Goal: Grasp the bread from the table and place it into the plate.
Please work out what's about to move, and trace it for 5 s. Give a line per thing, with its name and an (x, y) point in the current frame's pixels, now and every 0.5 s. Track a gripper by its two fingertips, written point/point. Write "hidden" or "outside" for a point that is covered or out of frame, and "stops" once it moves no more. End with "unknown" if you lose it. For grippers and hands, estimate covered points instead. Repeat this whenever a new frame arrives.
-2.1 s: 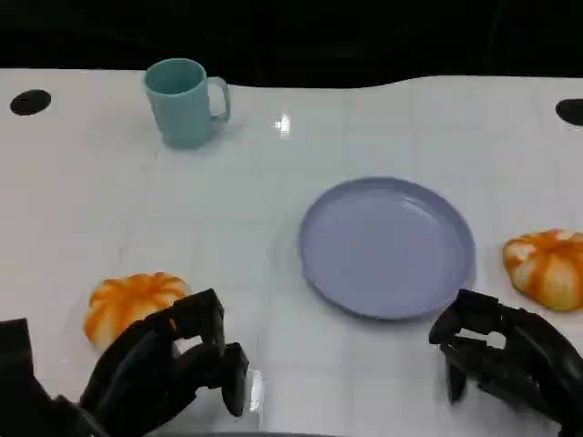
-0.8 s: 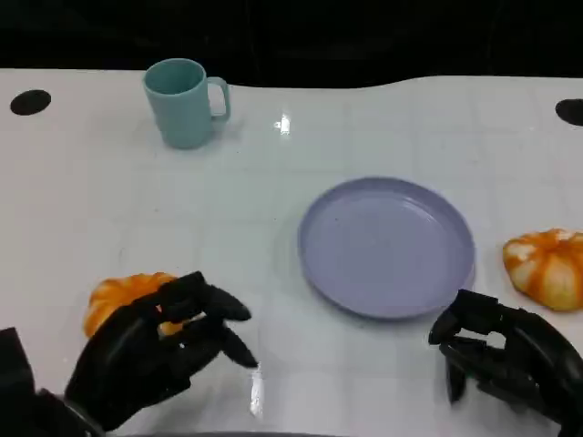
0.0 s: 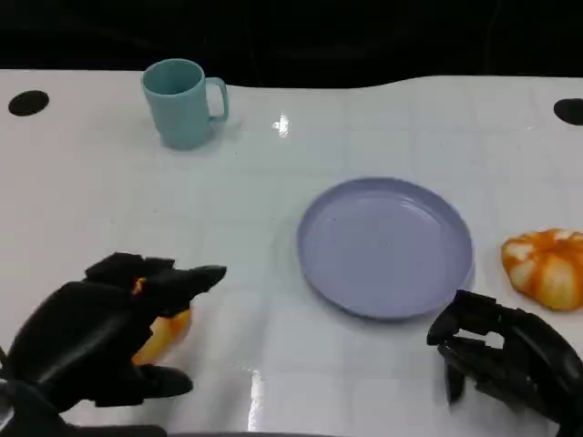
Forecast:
round orange-striped bread: (138, 316) (138, 316) (138, 316) (138, 316) (140, 313) (141, 309) (164, 286) (194, 258) (230, 234) (293, 223) (343, 220)
left black three-fingered gripper: (190, 384)/(225, 270) (161, 383)/(200, 270) (143, 375)/(183, 270) (140, 374)/(179, 280) (142, 362)/(177, 288) (144, 348)/(174, 295) (166, 324)/(195, 275) (193, 298)/(222, 248) (226, 276)/(256, 223) (285, 266)/(317, 212) (330, 260)/(366, 209)
right black three-fingered gripper: (441, 347)/(431, 342) (440, 347)/(430, 342) (439, 346)/(429, 341) (439, 347)/(428, 342) (439, 348)/(428, 342) (438, 348)/(428, 342) (440, 347)/(429, 342) (441, 347)/(431, 342) (444, 347)/(433, 342) (451, 347)/(439, 342) (453, 347)/(441, 341)

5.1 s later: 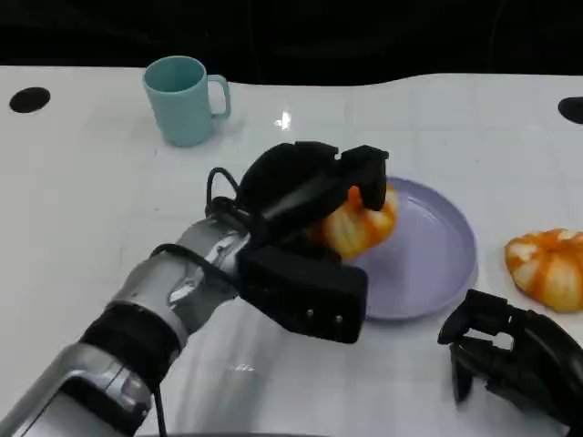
round orange-striped bread: (352, 219) (363, 218) (373, 217) (358, 245) stops
left black three-fingered gripper: (338, 259)/(375, 208) (350, 256)/(391, 207) (363, 252)/(407, 205) (356, 271)/(404, 182) (351, 268)/(406, 175) (353, 269)/(396, 186) (349, 273)/(381, 203) (304, 287)/(335, 244) (259, 298)/(275, 285) (228, 321)/(233, 320) (210, 335)/(215, 338)

